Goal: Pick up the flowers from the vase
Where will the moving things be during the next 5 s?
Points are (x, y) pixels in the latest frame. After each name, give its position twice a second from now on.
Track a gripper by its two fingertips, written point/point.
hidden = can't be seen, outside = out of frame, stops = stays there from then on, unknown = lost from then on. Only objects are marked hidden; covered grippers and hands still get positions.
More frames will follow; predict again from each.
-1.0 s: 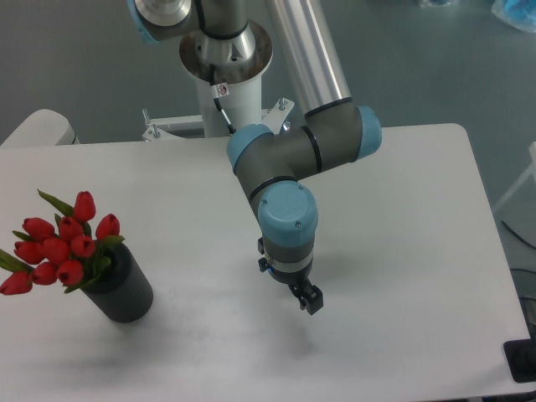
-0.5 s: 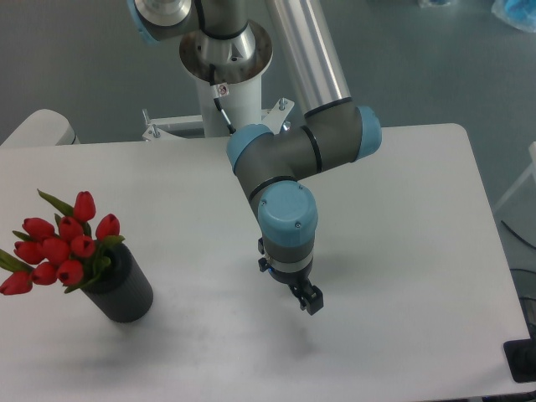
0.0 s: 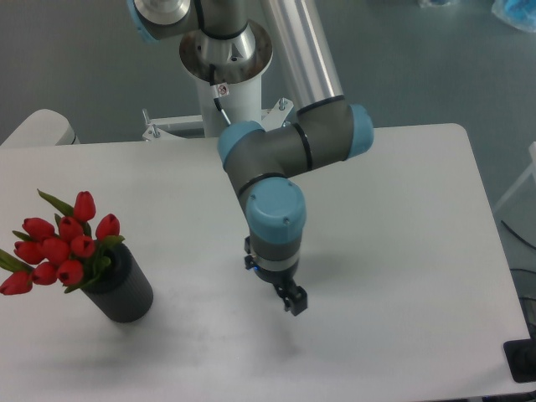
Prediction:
red tulip bouquet: (69, 250) (69, 250) (69, 250) (69, 250) (69, 250) (69, 250) (69, 248) (65, 244) (64, 245) (74, 247) (76, 231)
black cylindrical vase: (116, 282) (116, 282) (116, 282) (116, 282) (116, 282) (116, 282) (115, 282) (114, 282) (110, 275) (110, 265) (113, 262)
gripper: (288, 306)/(261, 269) (254, 298)/(228, 260) (218, 280)/(191, 241) (180, 272)/(151, 228) (143, 266)/(113, 220) (116, 272)/(90, 224) (99, 276)/(75, 227) (84, 278)/(62, 228) (72, 264)/(64, 247) (83, 261)/(76, 249) (81, 246)/(74, 234)

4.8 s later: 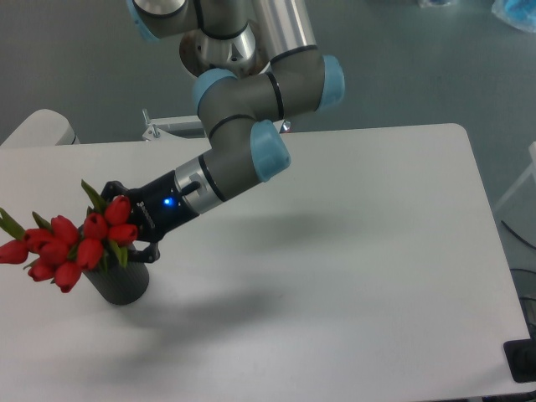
red tulip bouquet: (80, 243) (71, 217) (68, 197) (79, 186) (98, 177) (142, 184) (211, 234) (257, 266) (274, 274) (281, 275) (288, 276)
gripper: (88, 258)/(81, 246) (68, 229)/(60, 215) (59, 219)/(51, 204) (71, 208)/(64, 193) (98, 208)/(90, 192) (142, 211)/(132, 197) (227, 268)/(215, 257) (281, 281)/(273, 276) (294, 272)/(289, 269) (301, 279)/(294, 274) (304, 278)/(299, 274)

